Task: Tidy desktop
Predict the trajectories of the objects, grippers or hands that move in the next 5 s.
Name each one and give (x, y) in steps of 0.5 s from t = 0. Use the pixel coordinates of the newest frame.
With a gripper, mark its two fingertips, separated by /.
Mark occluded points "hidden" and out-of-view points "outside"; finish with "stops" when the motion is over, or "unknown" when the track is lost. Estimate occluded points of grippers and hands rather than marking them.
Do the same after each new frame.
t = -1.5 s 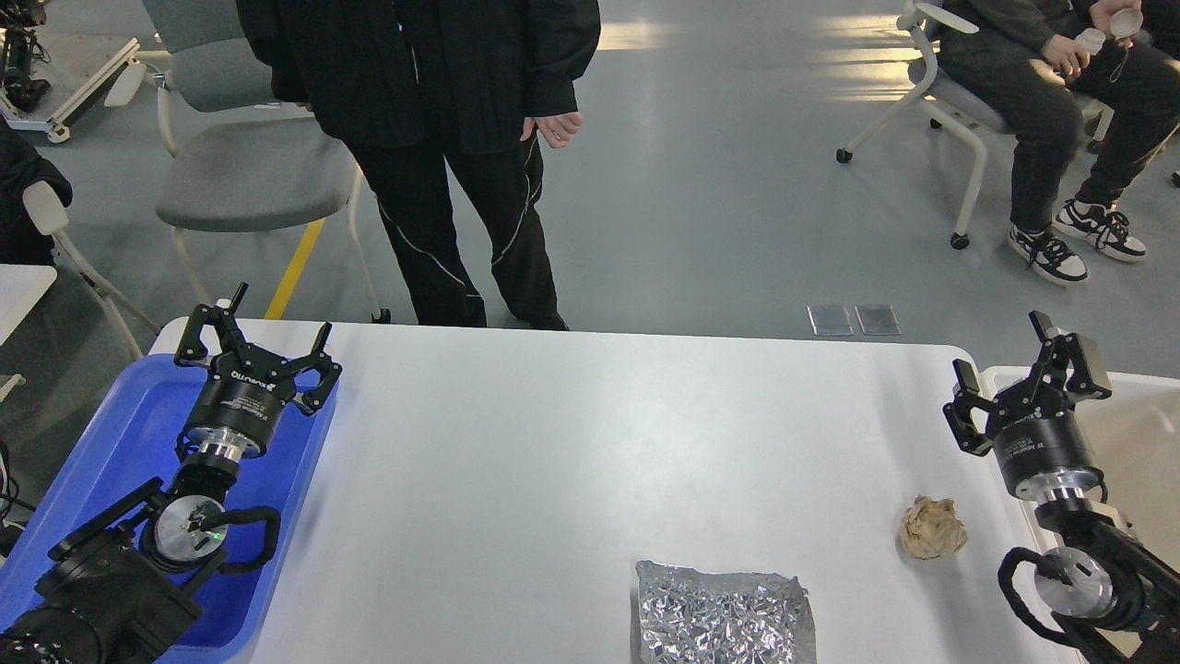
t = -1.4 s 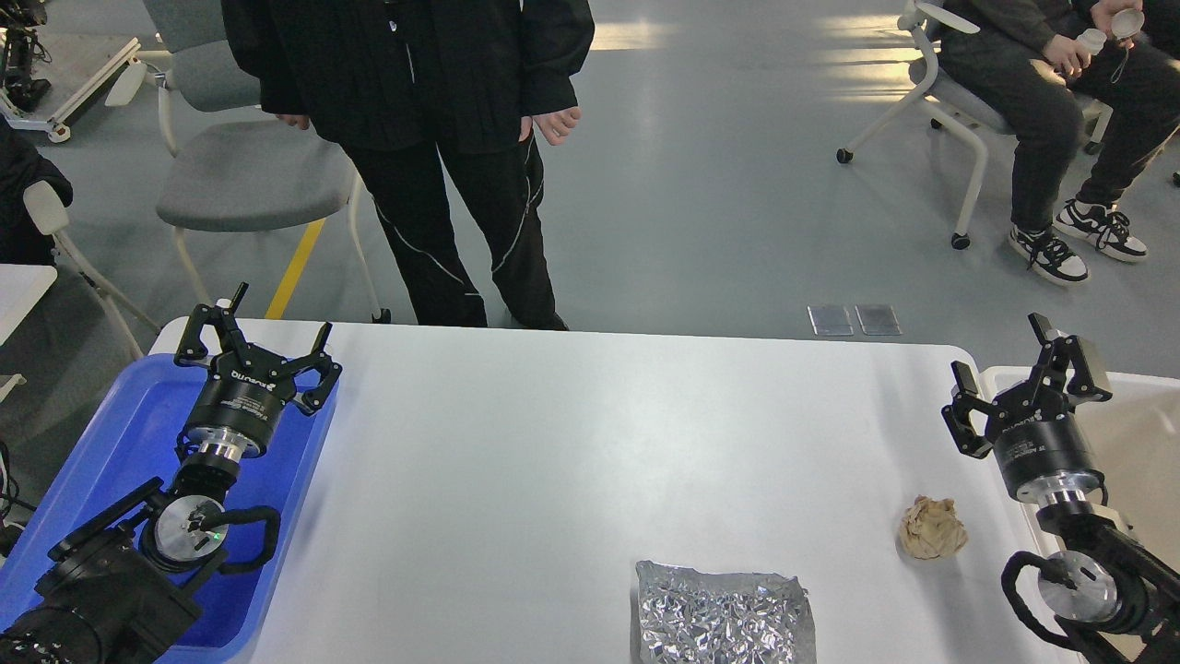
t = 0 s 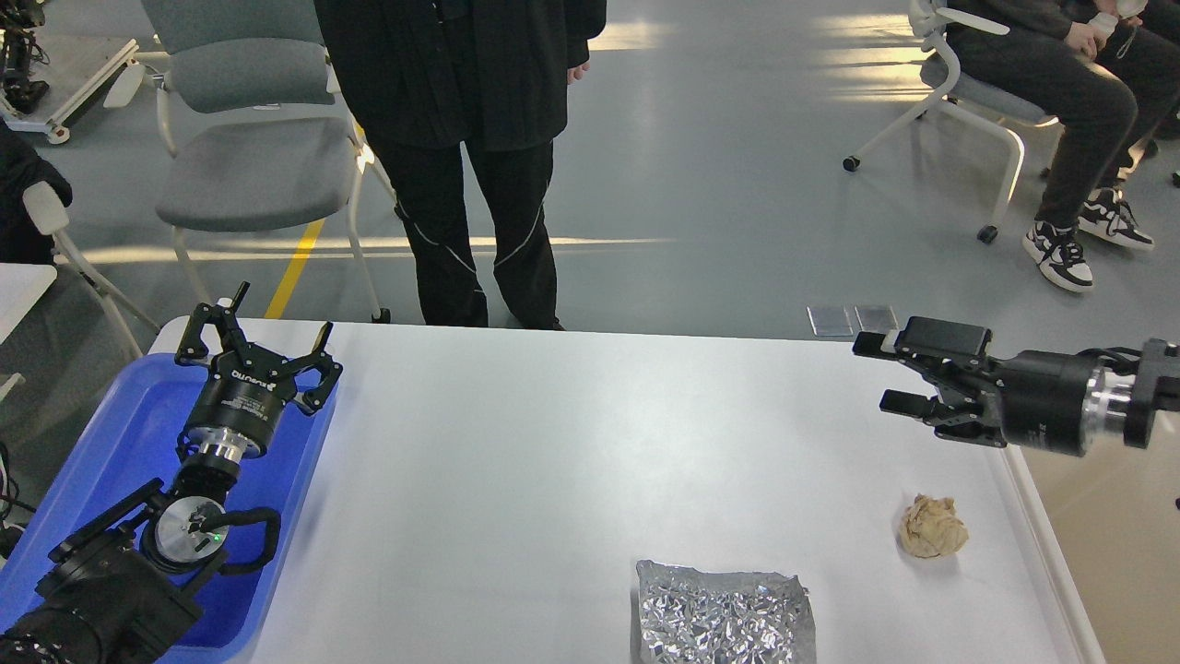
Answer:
crinkled silver foil bag: (725, 629) (725, 629) (725, 629) (725, 629) (725, 629) (731, 625) (767, 605) (805, 582) (867, 519) (913, 474) (952, 437)
robot's right gripper: (854, 326)/(875, 379) (781, 470)/(833, 479) (781, 567)/(835, 566) (785, 595)/(839, 603) (772, 623)/(826, 631) (786, 629)/(786, 629) (794, 618)/(794, 618) (857, 554)/(857, 554) (920, 498)/(920, 498) (963, 428)/(963, 428) (1012, 396)/(1012, 396)

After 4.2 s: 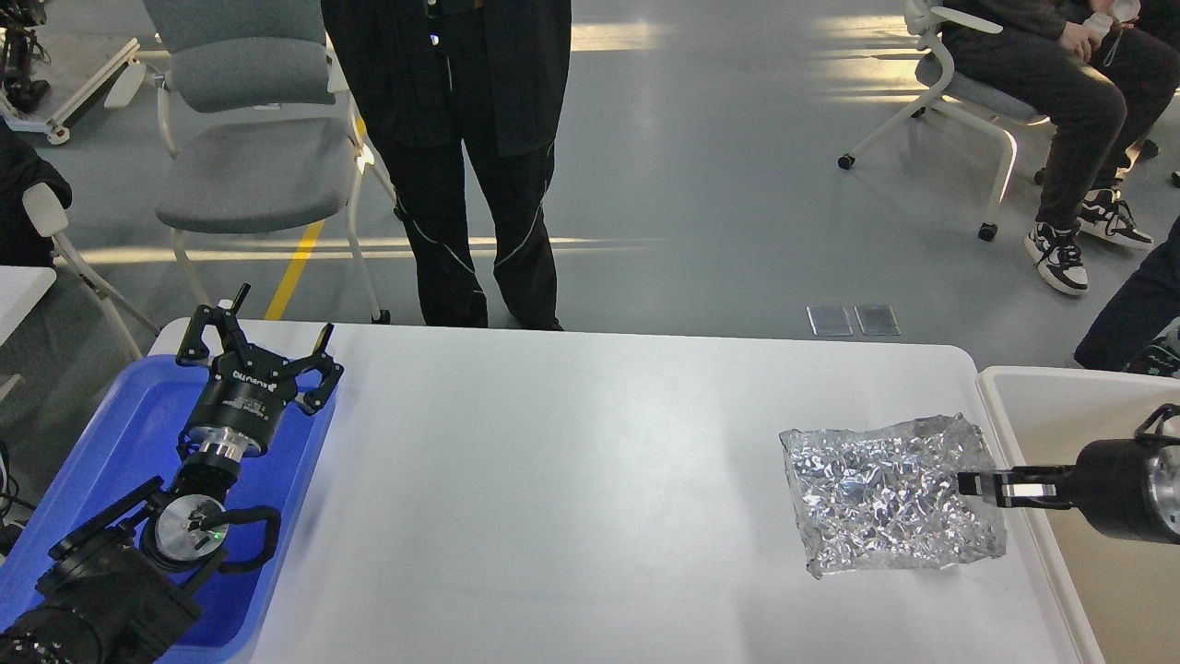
crinkled silver foil bag: (892, 494) (931, 457) (974, 418) (1050, 373) (1140, 334) (1173, 321) hidden (1167, 529) (1163, 516) (1156, 502) hidden
robot's right gripper: (945, 467)/(945, 467) (983, 419)/(983, 419) (1032, 373)/(1032, 373) (1134, 350)/(1134, 350) outside outside outside outside outside outside outside

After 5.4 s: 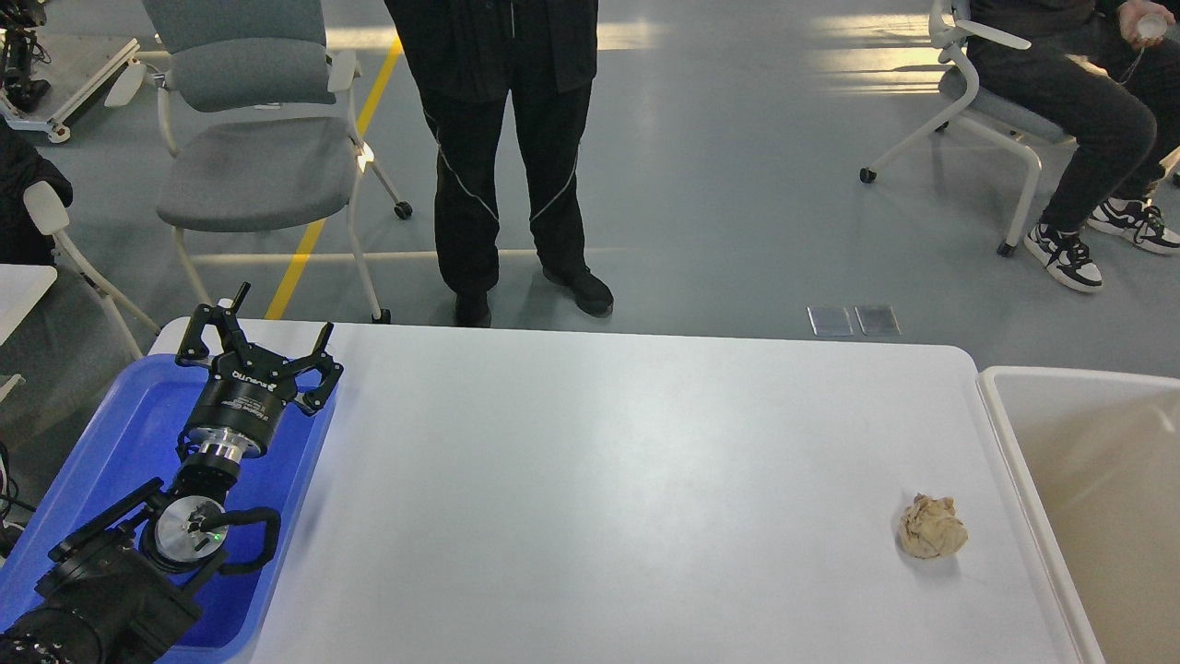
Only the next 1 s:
robot's right gripper: outside outside (1091, 270)/(1021, 319)

